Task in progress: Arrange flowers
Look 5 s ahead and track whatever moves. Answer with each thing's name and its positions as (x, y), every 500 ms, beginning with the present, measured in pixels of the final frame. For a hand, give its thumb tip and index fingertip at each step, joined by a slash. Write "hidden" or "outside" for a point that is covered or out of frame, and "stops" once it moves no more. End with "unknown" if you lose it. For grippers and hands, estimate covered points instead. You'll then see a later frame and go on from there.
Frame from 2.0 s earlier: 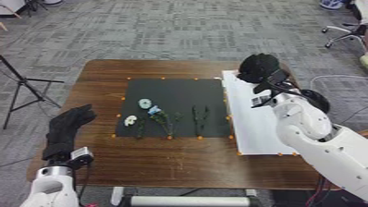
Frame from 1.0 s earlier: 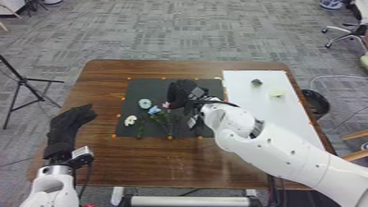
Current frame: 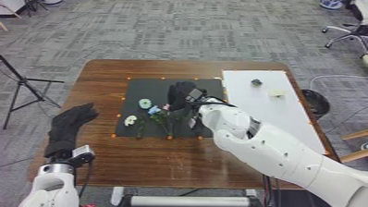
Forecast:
pink flower head: (168, 108) (171, 110) (174, 113) stops
large cream flower head: (277, 93) hidden hidden hidden (277, 93) (267, 88) (240, 84) (199, 92) (192, 97) (193, 100) (194, 103)
right black-gloved robot hand: (170, 109)/(169, 102) (188, 95)/(187, 79) (206, 80)/(204, 56) (233, 86)/(233, 65) (263, 96)/(265, 83) (265, 93)/(268, 85) (241, 86)/(243, 79) (201, 94)/(201, 86) (193, 98)/(193, 90) (195, 99)/(195, 92) (198, 101)/(198, 94)

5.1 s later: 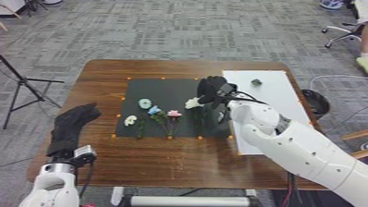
dark blue-green flower head: (256, 83) hidden hidden hidden hidden hidden (249, 89) (220, 99) (211, 109) (209, 118) (209, 120)
right black-gloved robot hand: (198, 101)/(198, 95) (225, 93)/(227, 82) (247, 87)/(249, 74) (252, 92)/(250, 85) (248, 89)/(252, 83) (251, 95)/(252, 89) (253, 94)/(244, 88) (222, 101)/(215, 96) (213, 111)/(207, 106) (208, 121)/(206, 113) (207, 123)/(205, 114)

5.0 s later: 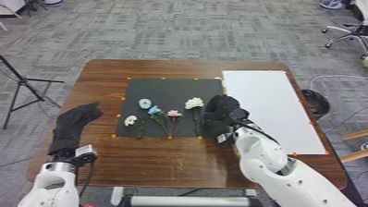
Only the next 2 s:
left black-gloved robot hand: (102, 113)/(99, 103) (102, 113)/(99, 103) (103, 113)/(100, 103) (99, 110)/(97, 102) (105, 95)/(102, 85)
right black-gloved robot hand: (207, 123)/(205, 114) (212, 124)/(208, 109) (220, 91)/(216, 78) (339, 55)/(310, 24) (270, 81)/(274, 57)

